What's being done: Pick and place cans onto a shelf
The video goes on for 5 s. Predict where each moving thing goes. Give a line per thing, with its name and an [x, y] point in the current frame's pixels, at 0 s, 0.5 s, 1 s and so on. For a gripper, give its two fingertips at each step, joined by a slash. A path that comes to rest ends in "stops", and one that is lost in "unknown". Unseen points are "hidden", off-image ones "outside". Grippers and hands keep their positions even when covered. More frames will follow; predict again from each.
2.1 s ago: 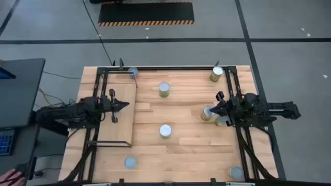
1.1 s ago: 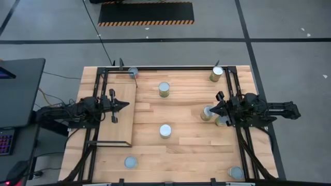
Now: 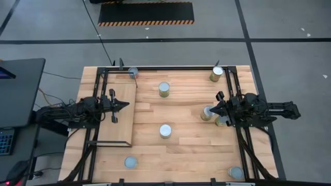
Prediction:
robot's left gripper: [130, 103]/[130, 104] [128, 101]/[128, 101] [116, 90]/[116, 90] [134, 88]/[134, 88] [157, 76]/[159, 80] [169, 75]/[171, 85] [168, 81]/[170, 91] [166, 82]/[168, 92] stops
robot's right gripper: [210, 110]/[210, 110] [210, 110]/[210, 110] [210, 110]/[210, 110] [211, 109]/[211, 109] [212, 102]/[212, 101] stops

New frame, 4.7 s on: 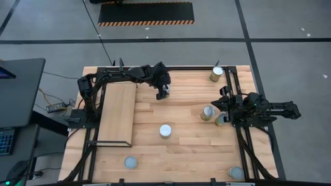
yellow-green can with silver lid: [165, 90] [163, 92] [162, 93] [142, 97] [130, 97] [128, 92] stops
robot's left gripper: [167, 84]/[168, 94] [166, 84]/[167, 94] [162, 87]/[163, 96] [141, 90]/[142, 101] [127, 90]/[128, 100] [128, 84]/[128, 94] [129, 82]/[130, 93] [129, 80]/[130, 91] [126, 82]/[127, 93] [126, 83]/[127, 94] [127, 84]/[127, 95]

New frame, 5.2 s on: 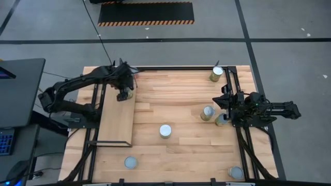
robot's left gripper: [127, 84]/[128, 95] [127, 86]/[128, 95] [126, 82]/[127, 94] [124, 79]/[124, 92] [126, 77]/[128, 90] [141, 73]/[147, 83] [148, 77]/[153, 87] [148, 83]/[153, 94] [141, 81]/[147, 93] [145, 90]/[147, 104] [161, 114]/[162, 129]
robot's right gripper: [213, 98]/[213, 98] [213, 98]/[212, 98] [213, 98]/[212, 98] [213, 98]/[212, 98] [213, 95]/[213, 95] [205, 95]/[205, 95] [204, 107]/[204, 103] [207, 99]/[212, 87] [212, 71]/[224, 70] [186, 95]/[193, 87] [190, 108]/[194, 98]

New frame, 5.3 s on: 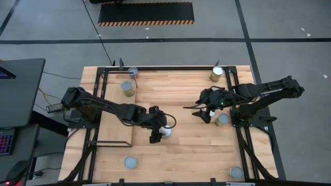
yellow-green can with silver lid: [165, 131] [165, 131] [166, 130] [152, 119] [139, 108] [127, 99] [117, 91] [115, 89] stops
robot's left gripper: [164, 120]/[165, 134] [166, 122]/[166, 136] [167, 122]/[166, 135] [157, 112]/[157, 123] [114, 88]/[117, 100] [112, 87]/[114, 98] [116, 86]/[118, 96] [114, 84]/[116, 94] [111, 84]/[113, 95] stops
robot's right gripper: [192, 114]/[196, 104] [192, 120]/[196, 110] [190, 122]/[194, 112] [193, 114]/[196, 103] [189, 103]/[193, 93] [182, 99]/[188, 90] stops

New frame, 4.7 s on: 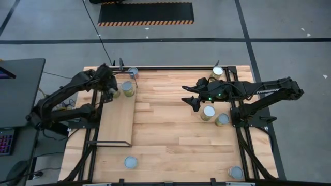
yellow-green can with silver lid: [208, 113] [208, 113] [208, 113] [208, 113] [208, 113] [208, 113] [208, 113] [208, 113] [207, 113] [203, 113] [172, 113]
robot's left gripper: [110, 83]/[113, 94] [110, 81]/[113, 93] [111, 82]/[113, 93] [111, 83]/[112, 94] [110, 80]/[112, 92] [113, 78]/[116, 91] [134, 86]/[138, 99] [145, 83]/[149, 96] [145, 84]/[149, 98] [141, 82]/[144, 96] [131, 78]/[134, 92]
robot's right gripper: [182, 99]/[187, 90] [182, 99]/[187, 91] [182, 99]/[187, 91] [182, 99]/[187, 91] [182, 99]/[187, 91] [182, 100]/[187, 91] [193, 103]/[198, 93] [206, 110]/[214, 101] [204, 115]/[212, 106] [200, 117]/[207, 111] [170, 116]/[174, 107]

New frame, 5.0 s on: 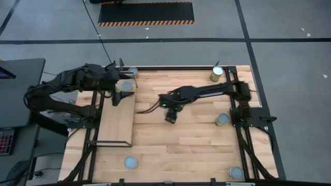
yellow-green can with silver lid: [172, 113] [167, 115] [162, 118] [159, 119] [159, 119] [160, 118] [161, 118] [163, 117] [167, 116] [165, 116] [162, 116]
robot's left gripper: [131, 78]/[134, 92] [124, 78]/[126, 93] [127, 81]/[129, 96] [141, 91]/[140, 106] [161, 112]/[152, 123] [164, 114]/[153, 120] [168, 116]/[156, 119] [171, 115]/[160, 119] [173, 113]/[162, 118] [169, 111]/[158, 117] [167, 110]/[156, 117]
robot's right gripper: [170, 116]/[174, 107] [161, 124]/[161, 113] [164, 123]/[165, 109] [183, 113]/[188, 99] [195, 116]/[201, 104] [197, 115]/[203, 102] [195, 115]/[201, 102] [194, 115]/[200, 103] [186, 118]/[188, 105] [172, 113]/[174, 102] [172, 112]/[175, 101]

